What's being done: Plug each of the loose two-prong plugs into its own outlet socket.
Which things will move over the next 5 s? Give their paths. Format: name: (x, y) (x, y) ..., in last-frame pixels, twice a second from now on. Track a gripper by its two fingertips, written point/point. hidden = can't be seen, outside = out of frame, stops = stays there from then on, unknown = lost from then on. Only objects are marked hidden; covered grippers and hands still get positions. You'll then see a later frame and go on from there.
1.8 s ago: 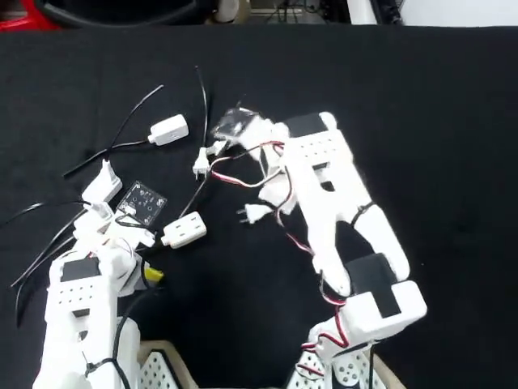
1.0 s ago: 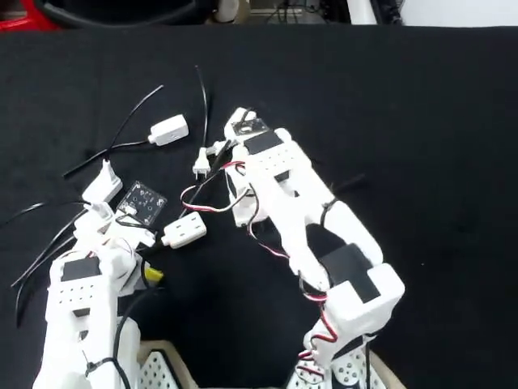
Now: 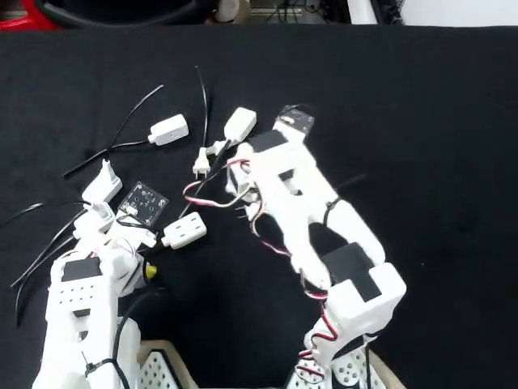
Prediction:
white two-prong plug with black cord: (256, 211) (257, 211) hidden hidden (265, 206) (266, 208) (266, 210) hidden (265, 221) (265, 219) (266, 226)
right gripper: (250, 199)/(273, 206) (254, 204)/(268, 218) (258, 197)/(272, 200) (261, 193)/(276, 188) (262, 208)/(275, 199) (261, 208)/(274, 199) (261, 208)/(274, 200) (261, 214)/(274, 204) (260, 216)/(274, 206) (262, 210)/(280, 199) (260, 225)/(274, 214)

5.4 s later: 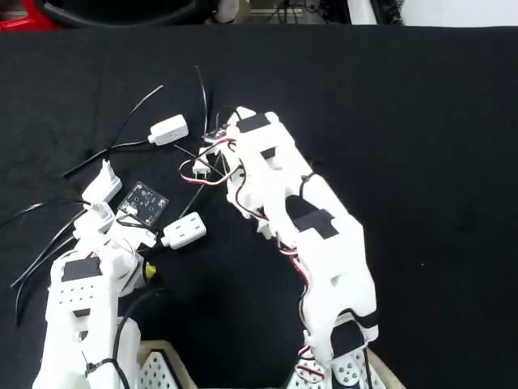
white two-prong plug with black cord: (264, 227) (257, 228) (234, 224) hidden hidden hidden hidden hidden hidden hidden hidden
left gripper: (156, 271)/(147, 279) (156, 271)/(147, 279) (156, 263)/(143, 273) (155, 214)/(119, 215) (149, 195)/(124, 194) (141, 205)/(127, 204) (134, 213)/(116, 213) (127, 220)/(104, 221) (126, 223)/(103, 224) (126, 224)/(104, 225) (133, 229)/(110, 229)
right gripper: (257, 226)/(269, 216) (250, 227)/(262, 217) (226, 224)/(239, 214) (198, 224)/(209, 213) (180, 231)/(190, 220) (176, 234)/(185, 223) (180, 232)/(190, 221) (184, 230)/(195, 219) (183, 231)/(194, 221) (180, 233)/(191, 223) (189, 232)/(201, 221)

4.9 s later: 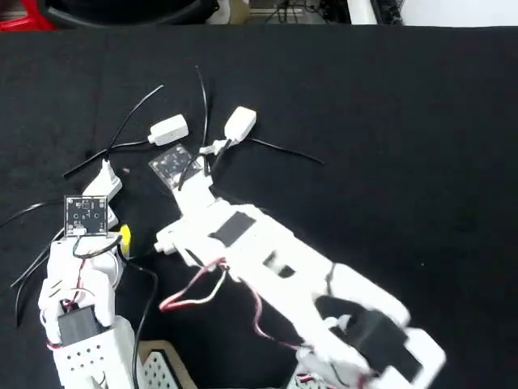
white two-prong plug with black cord: hidden hidden (186, 227) (186, 227) hidden hidden hidden (117, 203) (122, 190) hidden hidden
white outlet socket with black cord: (177, 237) (178, 236) (178, 235) (168, 233) (143, 227) (118, 221) (107, 217) (117, 213) (120, 203) hidden hidden
white socket with inserted plug: (94, 221) (94, 221) (94, 221) (94, 221) hidden hidden hidden (72, 219) stops
left gripper: (126, 224)/(105, 225) (158, 248)/(127, 246) (183, 258)/(150, 251) (181, 246)/(155, 238) (156, 233)/(132, 230) (130, 221)/(109, 222) (121, 203)/(96, 210) (141, 168)/(105, 183) (180, 125)/(145, 130) (188, 137)/(159, 126) (186, 146)/(164, 125)
right gripper: (178, 235)/(189, 224) (234, 219)/(250, 208) (266, 209)/(286, 197) (265, 208)/(285, 196) (264, 206)/(284, 194) stops

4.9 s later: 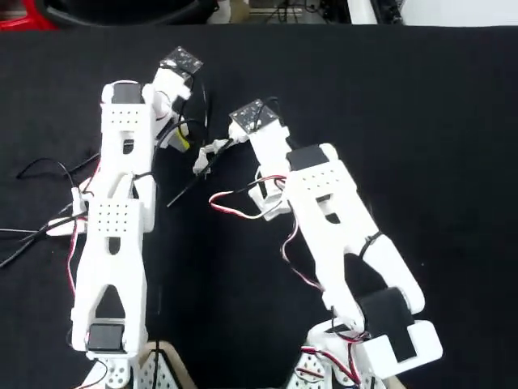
white outlet socket with black cord: hidden hidden hidden hidden (120, 207) hidden (125, 222) stops
white outlet socket with black cord: (169, 133) (163, 132) hidden hidden (146, 162) hidden hidden (210, 216) (207, 230) (203, 248) (203, 250)
white socket with inserted plug: (70, 220) (70, 221) (69, 223) (68, 225) (69, 228) (69, 231) stops
left gripper: (189, 148)/(166, 126) (174, 136)/(159, 123) (156, 114)/(139, 107) (138, 92)/(120, 91) (154, 140)/(134, 135) (157, 200)/(137, 187) (174, 231)/(158, 218) (202, 231)/(195, 211) (201, 240)/(196, 218) (192, 253)/(189, 232) (173, 253)/(151, 207)
right gripper: (261, 204)/(281, 192) (261, 204)/(281, 192) (261, 204)/(281, 192) (261, 204)/(281, 192) (261, 204)/(281, 192) (263, 204)/(283, 191) (290, 189)/(312, 181) (305, 183)/(327, 177) stops

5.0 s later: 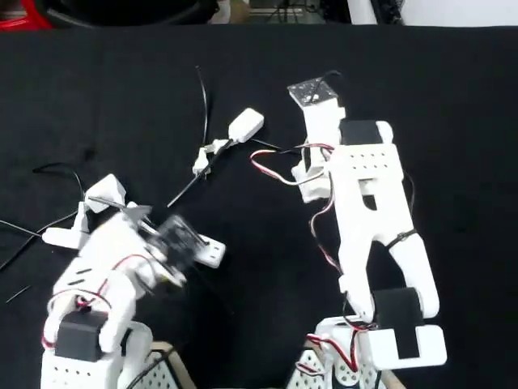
white two-prong plug with black cord: (219, 146) (219, 146) hidden hidden (220, 148) hidden hidden (221, 154) (218, 138) (253, 194) (271, 228)
left gripper: (173, 253)/(151, 207) (134, 235)/(108, 228) (135, 244)/(110, 241) (144, 251)/(120, 248) stops
right gripper: (307, 184)/(329, 178) (235, 184)/(257, 175) (212, 160)/(236, 161) (208, 151)/(230, 160) (215, 145)/(232, 159) (218, 145)/(231, 160) (220, 147)/(229, 160) (219, 148)/(231, 155) (213, 131)/(227, 132) (245, 190)/(259, 184) (263, 223)/(277, 218)

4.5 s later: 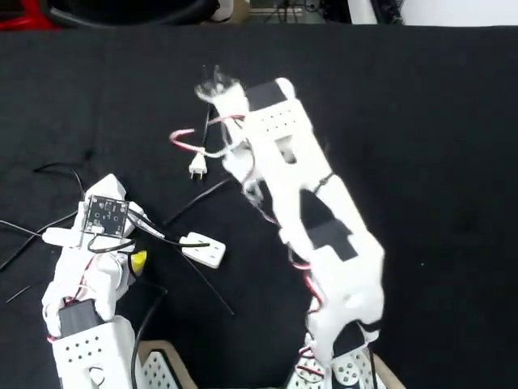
white two-prong plug with black cord: (253, 194) (271, 228) (289, 262) (288, 256) (274, 221) (284, 245) (287, 256) (282, 250) (267, 239) (252, 227) (243, 220)
right gripper: (245, 190)/(259, 184) (263, 223)/(277, 218) (282, 255)/(295, 252) (281, 250)/(295, 246) (267, 217)/(281, 211) (277, 240)/(290, 235) (280, 252)/(294, 247) (275, 246)/(289, 241) (259, 234)/(273, 229) (244, 222)/(258, 217) (250, 211)/(265, 206)

